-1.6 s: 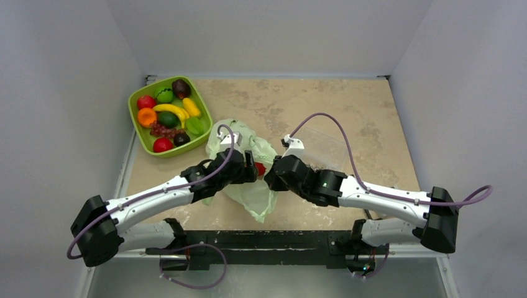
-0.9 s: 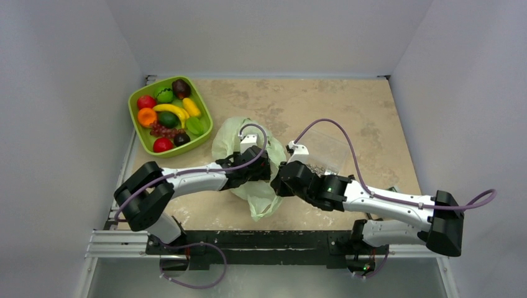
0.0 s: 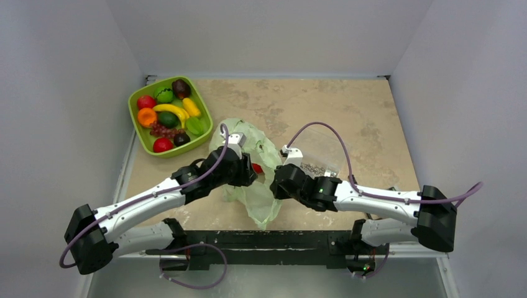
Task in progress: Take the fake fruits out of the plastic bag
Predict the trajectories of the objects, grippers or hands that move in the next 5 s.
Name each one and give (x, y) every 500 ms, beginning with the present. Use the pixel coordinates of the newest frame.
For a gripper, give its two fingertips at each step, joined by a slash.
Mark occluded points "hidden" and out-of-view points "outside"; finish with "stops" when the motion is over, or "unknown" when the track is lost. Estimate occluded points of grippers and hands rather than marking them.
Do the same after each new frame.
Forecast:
light green plastic bag: (250, 170) (251, 169) (251, 167) (252, 167) (256, 163) (259, 159) (254, 163) (250, 165) stops
red fake tomato: (255, 169) (257, 167) (258, 166) (259, 166) (261, 163) (263, 160) (254, 169) (243, 175) (220, 156) (195, 132) (185, 127)
robot's left gripper: (247, 174)/(256, 175) (243, 171)/(255, 166) (250, 165)/(256, 163) (246, 163)/(258, 159) (254, 159)/(270, 154) (254, 157)/(267, 154) (241, 164)/(253, 164) (232, 185)/(243, 187) (200, 150)/(214, 151) (172, 125)/(184, 121) (172, 131)/(184, 124)

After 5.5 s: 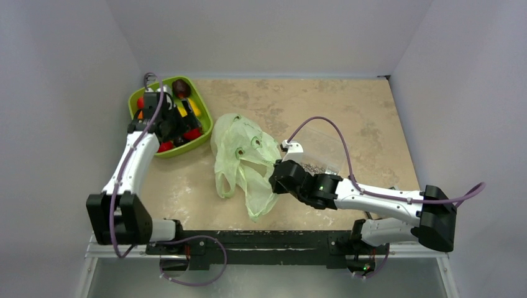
light green plastic bag: (245, 162) (245, 162) (247, 164) (249, 168) (250, 172) (251, 177) (252, 178) (254, 172) (257, 170) (254, 170) (250, 169)
robot's left gripper: (179, 134)/(200, 124) (222, 172)/(238, 174) (249, 173)/(256, 174) (248, 151)/(254, 151) (238, 141)/(249, 141) (244, 179)/(252, 183) (257, 179)/(264, 182) (236, 143)/(251, 145) (219, 142)/(239, 143) (226, 168)/(239, 177) (252, 179)/(260, 184)
robot's right gripper: (270, 179)/(271, 179) (265, 178)/(266, 178) (263, 179)/(264, 179) (264, 186)/(264, 185) (267, 195)/(268, 195) (269, 193)/(270, 193) (267, 190)/(267, 189) (267, 190)/(267, 190) (269, 197)/(269, 197) (269, 194)/(271, 193) (269, 192)/(270, 192)

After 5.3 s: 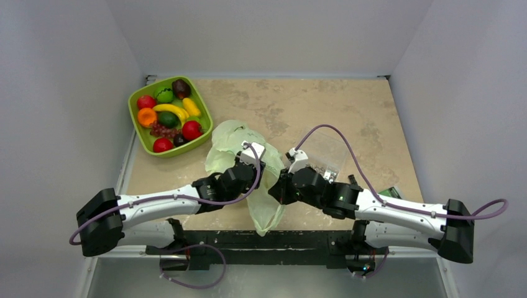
green fake apple: hidden hidden hidden hidden hidden (249, 174) (224, 173) (185, 137) (170, 129) stops
robot's left gripper: (253, 164)/(262, 169) (244, 147)/(258, 152) (243, 146)/(262, 151) (245, 144)/(262, 148) (240, 151)/(257, 156) (243, 172)/(257, 178) (211, 168)/(228, 174) (165, 134)/(187, 129) (157, 137)/(172, 126) (158, 138)/(177, 122) (180, 139)/(201, 132)

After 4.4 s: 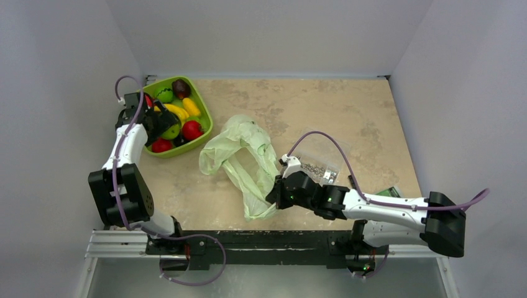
light green plastic bag: (244, 162) (245, 163) (246, 165) (246, 168) (250, 171) (253, 170) (256, 169) (256, 171) (255, 170) (254, 170) (254, 175)
yellow fake pear: hidden hidden hidden hidden hidden hidden (246, 148) hidden (245, 147) (245, 145) (248, 164)
robot's left gripper: (157, 138)/(175, 123) (171, 132)/(194, 123) (208, 166)/(220, 169) (241, 177)/(250, 184) (247, 161)/(260, 166) (236, 148)/(257, 149) (239, 139)/(262, 140) (233, 139)/(254, 142) (233, 133)/(251, 137) (240, 132)/(247, 134) (243, 152)/(254, 155)
robot's right gripper: (266, 198)/(267, 198) (265, 197)/(266, 197) (262, 197)/(263, 197) (265, 199)/(265, 199) (266, 200)/(267, 200) (266, 202)/(267, 201) (267, 211)/(268, 211) stops

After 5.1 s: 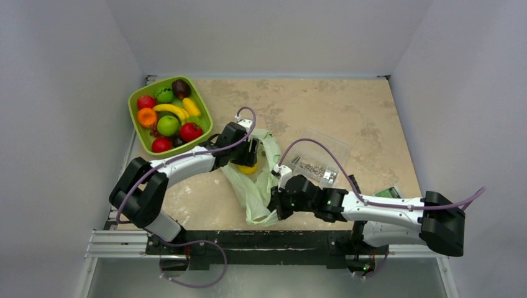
light green plastic bag: (254, 175) (254, 175) (253, 175) (252, 174) (246, 165) (239, 136) (248, 106) (259, 105) (259, 127) (259, 148) (252, 165)
yellow fake pear: (248, 165) (248, 165) (248, 165) (246, 162) (232, 151) (187, 125) (179, 117) (188, 114) stops
robot's left gripper: (242, 156)/(256, 160) (239, 150)/(255, 155) (241, 154)/(253, 157) (246, 154)/(249, 154) (237, 153)/(243, 155) (179, 120)/(187, 119) (169, 106)/(175, 104) (166, 110)/(190, 104) (172, 111)/(198, 105) (185, 129)/(209, 126) (194, 141)/(214, 140)
robot's right gripper: (264, 213)/(265, 212) (264, 213)/(265, 212) (264, 214)/(265, 214) (264, 214)/(265, 214) (259, 209)/(260, 208) (256, 176)/(257, 176) (263, 135)/(264, 135) (262, 136)/(273, 135) (266, 127)/(292, 123) (266, 122)/(291, 119) (264, 167)/(284, 163)

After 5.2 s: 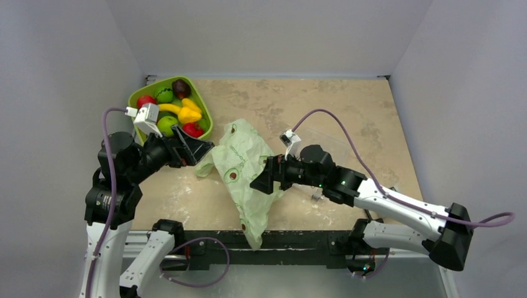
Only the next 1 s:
robot's left gripper: (193, 143)/(212, 142) (183, 138)/(204, 138) (145, 129)/(174, 128)
robot's right gripper: (251, 183)/(267, 176) (291, 137)/(319, 135) (345, 113)/(378, 116)

